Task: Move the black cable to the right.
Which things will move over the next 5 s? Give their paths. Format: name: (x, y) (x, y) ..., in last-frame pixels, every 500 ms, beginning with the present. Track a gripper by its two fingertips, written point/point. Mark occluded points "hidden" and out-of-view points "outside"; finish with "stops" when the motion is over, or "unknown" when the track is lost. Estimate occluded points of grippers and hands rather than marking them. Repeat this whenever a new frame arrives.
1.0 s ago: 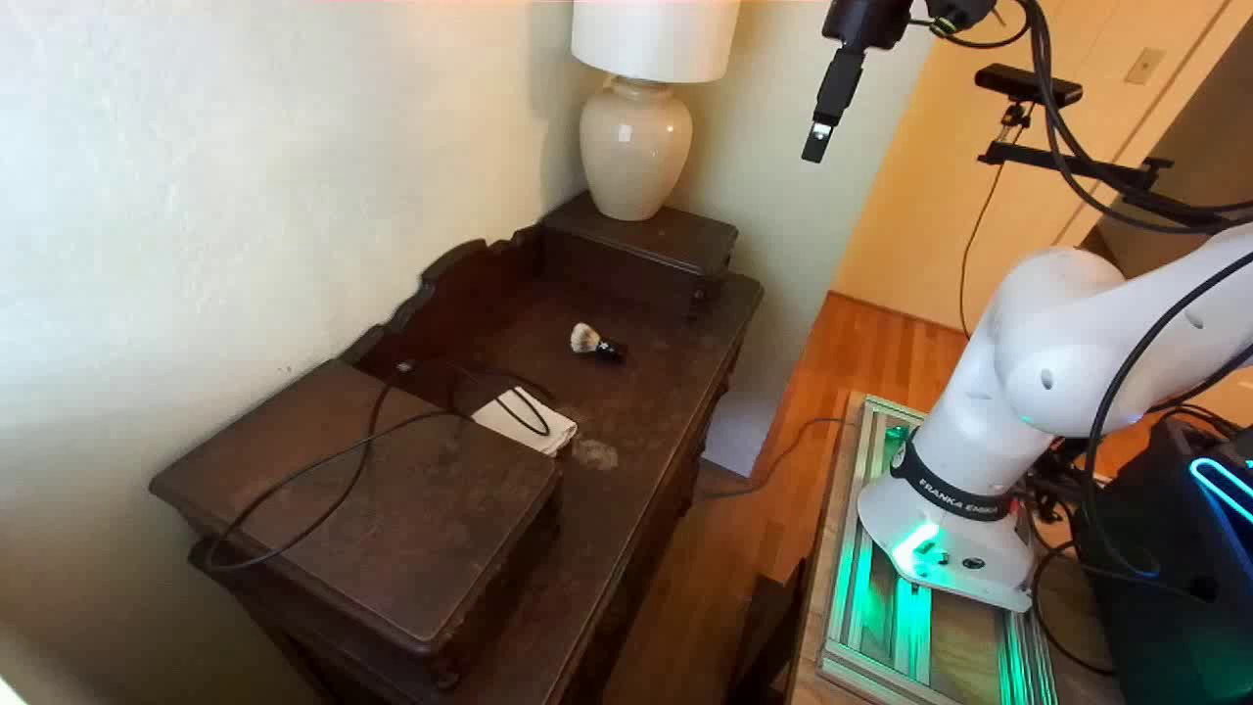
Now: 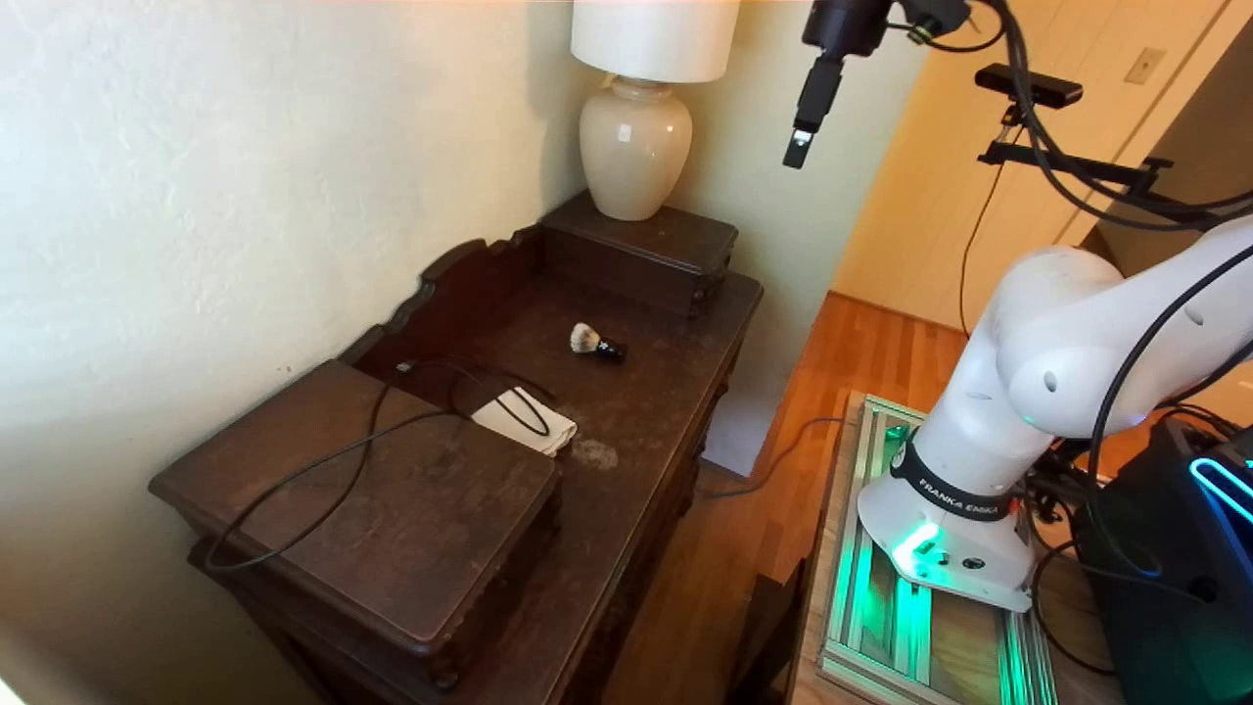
gripper: (796, 154)/(789, 166) (661, 199)/(658, 225) (586, 262)/(592, 284) (587, 255)/(593, 277) (586, 257)/(592, 279) (564, 304)/(564, 325) (532, 347)/(519, 368) (503, 379)/(489, 397) (490, 397)/(481, 408) (485, 402)/(483, 405) (481, 382)/(480, 384)

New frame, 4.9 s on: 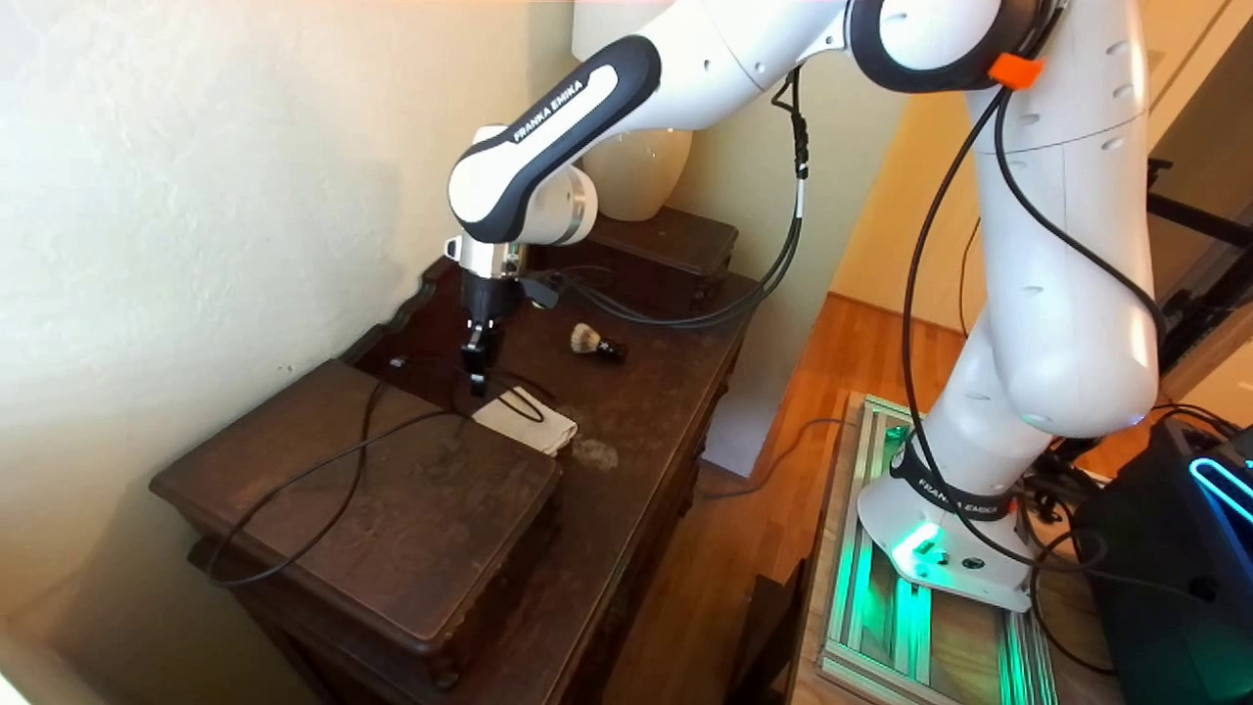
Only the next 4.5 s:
black cable: (384, 448) (395, 426) (461, 375) (515, 334) (544, 301) (564, 285) (558, 302) (538, 324) (529, 333) (529, 333)
shaving brush with black handle: (597, 343) (597, 343) (597, 343) (603, 335) (612, 325) (620, 315) stops
gripper: (482, 393)/(481, 394) (495, 346)/(494, 347) (568, 293)/(567, 294) (614, 256)/(613, 257) (609, 233)/(608, 234) (640, 225)/(638, 226) (617, 238)/(615, 239) (611, 239)/(589, 248) (621, 232)/(592, 251) (655, 229)/(639, 242)

